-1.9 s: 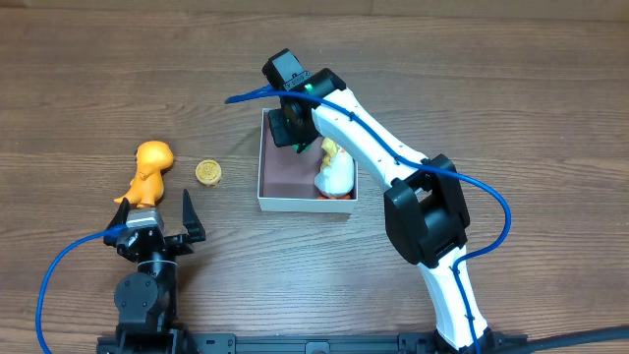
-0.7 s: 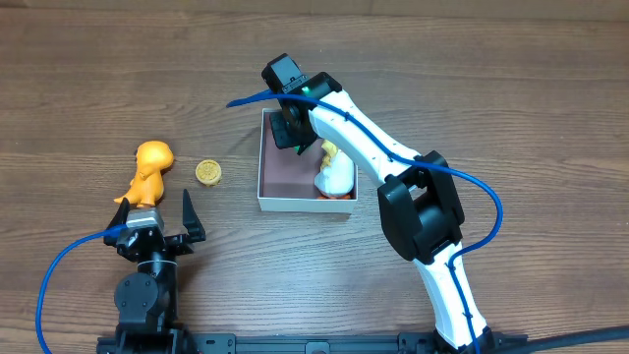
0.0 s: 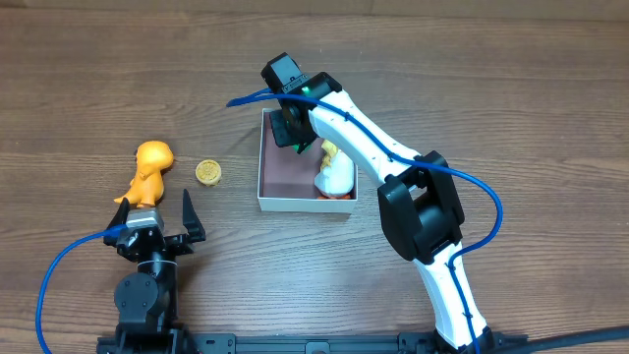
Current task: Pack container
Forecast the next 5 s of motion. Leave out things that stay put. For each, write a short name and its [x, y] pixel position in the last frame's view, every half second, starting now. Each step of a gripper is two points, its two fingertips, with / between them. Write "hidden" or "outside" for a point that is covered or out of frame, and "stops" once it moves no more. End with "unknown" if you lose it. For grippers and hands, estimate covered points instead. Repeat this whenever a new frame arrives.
robot's right gripper: [293, 135]/[293, 135] [293, 137]/[293, 137] [295, 136]/[295, 136] [301, 135]/[301, 135] [304, 134]/[304, 134] [306, 136]/[306, 136] [301, 123]/[301, 123] [327, 61]/[327, 61] [436, 31]/[437, 31] [465, 56]/[468, 57] [485, 103]/[488, 104]

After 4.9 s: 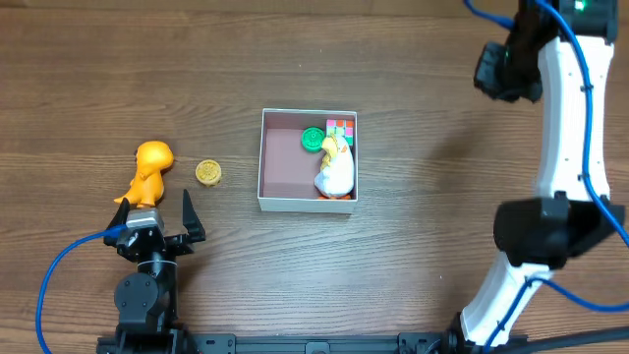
robot's left gripper: [129, 200]/[184, 193] [129, 200]/[184, 193] [129, 200]/[184, 193] [129, 200]/[184, 193] [129, 200]/[184, 193] [142, 195]/[196, 192] [159, 187]/[214, 196] [100, 124]/[177, 141] [111, 138]/[174, 151] [95, 158]/[156, 161] [92, 171]/[149, 166]
robot's right gripper: [485, 94]/[488, 95] [475, 134]/[478, 135] [452, 129]/[502, 139] [468, 103]/[519, 111] [493, 113]/[545, 124] [500, 119]/[549, 133] stops

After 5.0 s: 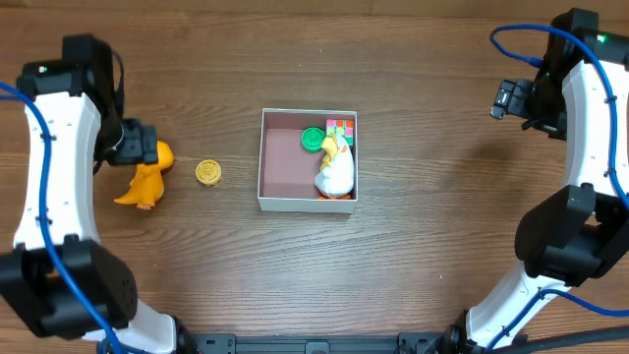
robot's left gripper: [92, 171]/[149, 166] [121, 184]/[170, 180] [131, 189]/[177, 186] [131, 183]/[177, 180] [132, 167]/[165, 165] [130, 169]/[165, 167] [131, 168]/[167, 167] [138, 176]/[173, 173] [133, 176]/[169, 175] [132, 175]/[169, 174] [135, 180]/[168, 179]

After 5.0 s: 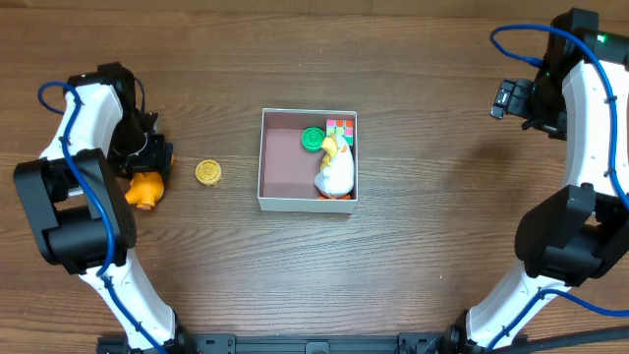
orange toy dinosaur: [147, 175] [148, 175] [148, 167] [144, 126] [194, 115] [259, 114] [285, 124] [284, 142] [284, 157] [282, 167] [282, 168]
robot's left gripper: [135, 180]/[168, 179] [138, 185]/[168, 184] [143, 177]/[161, 176] [135, 138]/[154, 137] [211, 101]/[231, 102] [277, 115]/[300, 114] [274, 139]/[296, 138] [275, 151]/[298, 149] [275, 161]/[301, 159] [275, 163]/[301, 162] [279, 159]/[298, 158]

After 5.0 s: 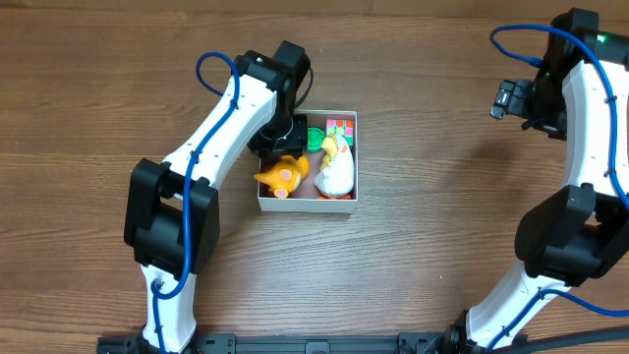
orange toy dinosaur: [282, 168] [278, 169] [280, 170] [282, 168] [283, 160] [284, 139] [281, 130] [274, 134] [277, 155] [277, 161] [276, 161]
robot's left gripper: [279, 159]/[298, 158] [268, 171]/[297, 169] [275, 171]/[291, 171] [281, 166]/[290, 166] [282, 164]/[288, 164] [281, 137]/[287, 137] [279, 126]/[288, 126] [268, 134]/[283, 134] [263, 132]/[288, 133] [265, 135]/[292, 137] [279, 167]/[284, 167]

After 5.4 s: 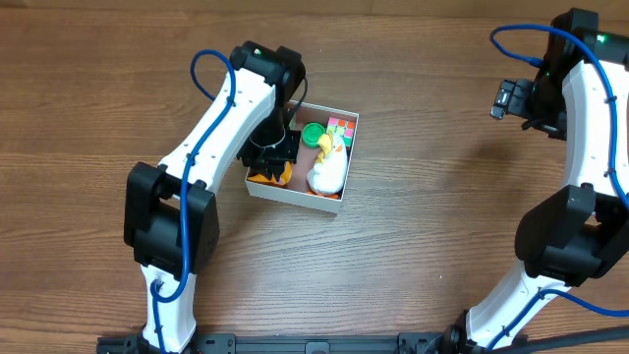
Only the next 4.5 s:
robot's left gripper: [273, 180]/[278, 180] [277, 175]/[282, 176] [273, 172]/[277, 173] [273, 174]/[277, 175] [269, 188]/[274, 188] [282, 159]/[288, 159] [298, 158]/[303, 158] [301, 162]/[301, 162] [296, 175]/[296, 175] [287, 172]/[287, 172]

